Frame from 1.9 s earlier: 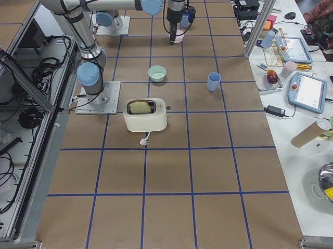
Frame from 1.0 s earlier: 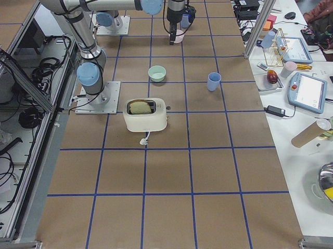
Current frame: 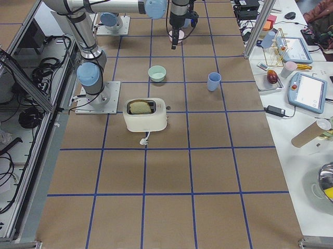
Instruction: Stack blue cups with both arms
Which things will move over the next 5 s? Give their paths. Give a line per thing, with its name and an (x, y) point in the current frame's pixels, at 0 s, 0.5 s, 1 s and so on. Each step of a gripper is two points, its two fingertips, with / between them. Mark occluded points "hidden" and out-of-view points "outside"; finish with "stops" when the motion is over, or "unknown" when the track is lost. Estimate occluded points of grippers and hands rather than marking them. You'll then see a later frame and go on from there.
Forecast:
blue cup: (214, 81) (214, 81) (214, 81) (214, 81) (214, 81) (214, 81) (213, 81) (213, 78) (213, 74) (210, 68) (195, 58)
blue cup: (185, 21) hidden (185, 16) (176, 20) (166, 27) (155, 33) (149, 46) (148, 50) stops
right gripper: (173, 49)/(174, 46) (184, 63)/(184, 60) (204, 69)/(205, 67) (211, 75)/(212, 71) (214, 82)/(214, 76) (217, 88)/(217, 80) (216, 85)/(216, 80) (215, 82)/(216, 77) (215, 79)/(215, 74) (212, 72)/(212, 67) (197, 61)/(198, 57)
left gripper: outside outside (187, 13)/(187, 10) (179, 19)/(179, 16) (168, 26)/(169, 22) (158, 32)/(159, 29) (151, 44)/(151, 40) (150, 49)/(150, 45) (151, 49)/(151, 45) (161, 32)/(159, 28) outside

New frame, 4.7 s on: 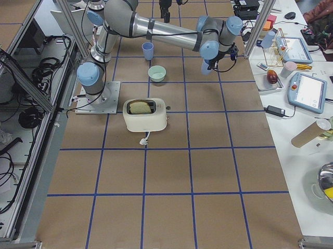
blue cup: (208, 65) (186, 53) (165, 40) (158, 37) (155, 37) (153, 38) (150, 39) (149, 42) (148, 45) stops
right gripper: (210, 69)/(210, 64) (189, 56)/(189, 52) (167, 43)/(168, 39) (160, 40)/(161, 36) (157, 39)/(158, 35) (154, 40)/(154, 36) (151, 40)/(151, 36) (149, 42)/(150, 38) (148, 44)/(149, 40) (159, 44)/(160, 40) (171, 45)/(172, 41)

